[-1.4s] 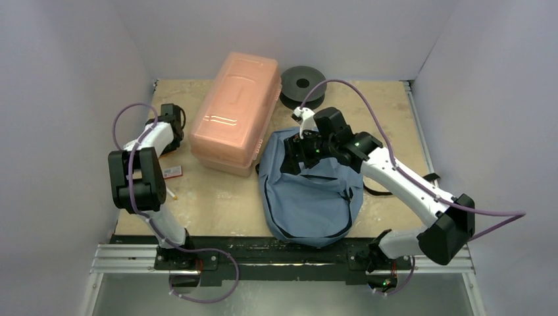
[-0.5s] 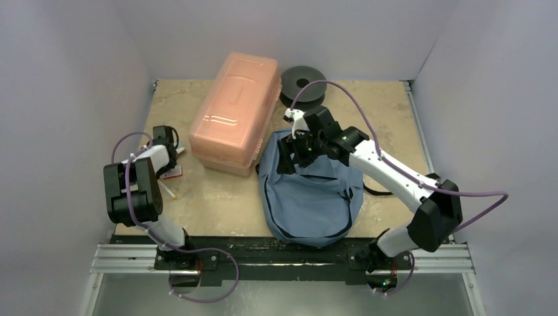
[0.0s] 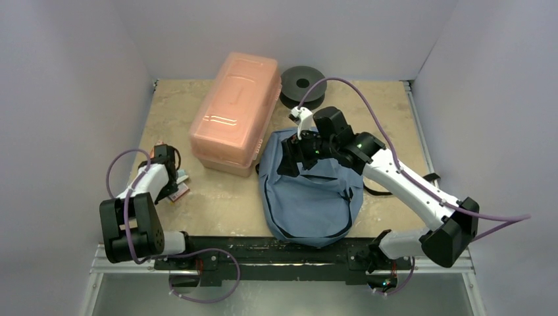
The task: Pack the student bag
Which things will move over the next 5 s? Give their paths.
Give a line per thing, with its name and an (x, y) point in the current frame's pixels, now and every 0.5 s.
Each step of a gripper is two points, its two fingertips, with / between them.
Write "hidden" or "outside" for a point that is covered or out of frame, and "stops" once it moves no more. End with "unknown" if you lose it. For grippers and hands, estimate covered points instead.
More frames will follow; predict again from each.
small red and white box: (178, 192) (179, 195) (180, 197) (181, 199) (182, 199) (182, 200) (183, 202) (183, 204) stops
light blue stapler: (177, 178) hidden hidden hidden hidden hidden hidden hidden hidden (194, 176) (194, 176)
robot's left gripper: (166, 192)/(166, 191) (154, 202)/(154, 201) (144, 216)/(143, 215) (131, 228)/(130, 227) (138, 222)/(137, 221) (154, 206)/(154, 205) (175, 196)/(174, 194) (191, 192)/(190, 184) (176, 195)/(173, 170) (164, 184)/(161, 166) (164, 177)/(157, 163)

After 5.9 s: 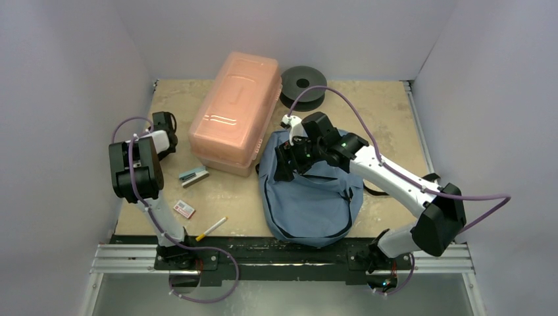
robot's left gripper: (157, 152)/(149, 141) (163, 157)/(154, 140) (135, 141)/(148, 119) (140, 134)/(163, 129) (153, 139)/(170, 124) (169, 155)/(160, 136) (170, 158)/(159, 140) (172, 160)/(161, 142) (170, 157)/(160, 141) (170, 144)/(162, 132) (172, 127)/(168, 121)
robot's right gripper: (275, 178)/(288, 168) (274, 176)/(287, 167) (275, 174)/(287, 163) (277, 184)/(287, 168) (275, 187)/(284, 171) (272, 186)/(283, 173) (266, 186)/(279, 174) (263, 187)/(277, 176) (262, 187)/(276, 177) stops

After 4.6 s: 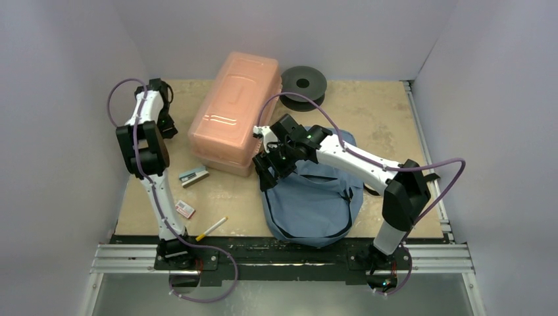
white and yellow marker: (211, 229) (211, 229) (211, 229) (211, 229) (211, 229) (211, 229) (211, 229) (211, 229) (209, 226) (223, 219) hidden
robot's left gripper: (171, 138)/(163, 127) (171, 129)/(169, 124) (161, 130)/(161, 130) (138, 148)/(136, 124) (166, 169)/(183, 151) (215, 216)/(234, 204) (220, 229)/(223, 210) (223, 227)/(224, 213) (221, 226)/(221, 223) (243, 218)/(244, 215) (241, 224)/(244, 222)
robot's right gripper: (262, 189)/(275, 179) (261, 191)/(273, 180) (261, 193)/(274, 183) (261, 189)/(272, 178) (266, 183)/(277, 169) (272, 182)/(283, 166) stops

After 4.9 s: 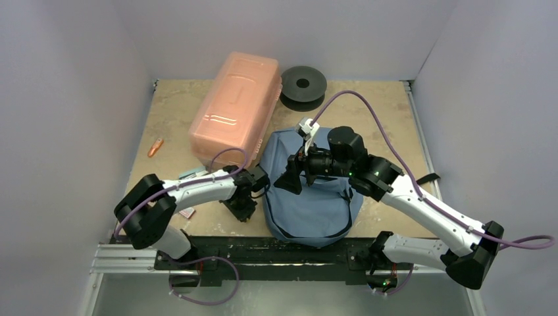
white and yellow marker: hidden hidden (231, 211) (215, 203) (200, 196) (211, 193) (230, 190) (236, 189) (240, 191) (241, 194) (232, 194)
robot's left gripper: (245, 220)/(246, 218) (225, 218)/(241, 205) (220, 204)/(228, 197) (224, 202)/(225, 201) (198, 188)/(199, 187) (184, 183)/(185, 182) (220, 174)/(221, 174) (226, 179)/(227, 178) (229, 182)/(230, 181) (231, 192)/(239, 185) (239, 198)/(242, 195)
robot's right gripper: (275, 183)/(286, 167) (275, 183)/(286, 167) (274, 184)/(285, 169) (274, 184)/(285, 169) (274, 184)/(285, 169) (267, 189)/(278, 174) (241, 195)/(254, 184) (236, 196)/(247, 186) (240, 195)/(240, 194) (241, 196)/(241, 195) (240, 201)/(240, 200)

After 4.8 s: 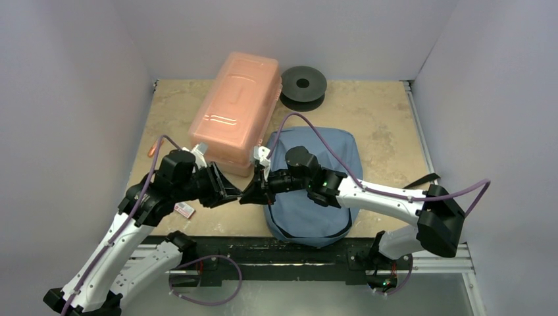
white and yellow marker: (240, 196) (217, 189) (182, 178) hidden hidden hidden hidden hidden hidden hidden (150, 148)
robot's left gripper: (238, 197)/(242, 194) (240, 196)/(241, 195) (179, 174)/(181, 173) (147, 140)/(149, 139) (147, 133)/(148, 131) (153, 143)/(153, 141) (154, 146)/(154, 143) (153, 136)/(152, 134) (154, 139)/(154, 137) (151, 147)/(151, 145) (137, 147)/(136, 145)
robot's right gripper: (240, 199)/(240, 198) (240, 203)/(240, 201) (249, 193)/(262, 171) (261, 180)/(276, 162) (261, 183)/(275, 164) (262, 188)/(274, 167) (260, 198)/(271, 176) (257, 207)/(267, 184) (256, 211)/(265, 187) stops

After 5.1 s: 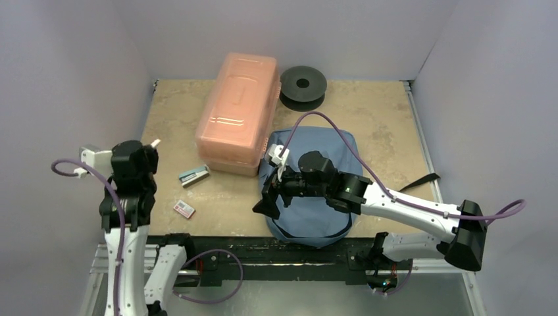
white and yellow marker: (150, 148) (212, 193) (216, 202) (222, 196) (224, 188) (223, 183) (200, 174) hidden hidden hidden hidden
robot's left gripper: (150, 149)/(151, 146) (208, 190)/(209, 190) (222, 200)/(223, 200) (215, 183)/(223, 182) (216, 177)/(220, 176) (217, 175)/(219, 175) (194, 167)/(196, 166) (154, 140)/(155, 139) (141, 126)/(141, 125) (135, 136)/(135, 134) (139, 128)/(140, 127)
robot's right gripper: (253, 208)/(264, 184) (232, 201)/(238, 174) (224, 214)/(222, 197) (229, 210)/(229, 208) (228, 199)/(228, 197) (225, 196)/(225, 194) (229, 190)/(241, 171) (255, 174)/(270, 157) (257, 178)/(272, 161) (257, 184)/(271, 166) (252, 205)/(262, 181)

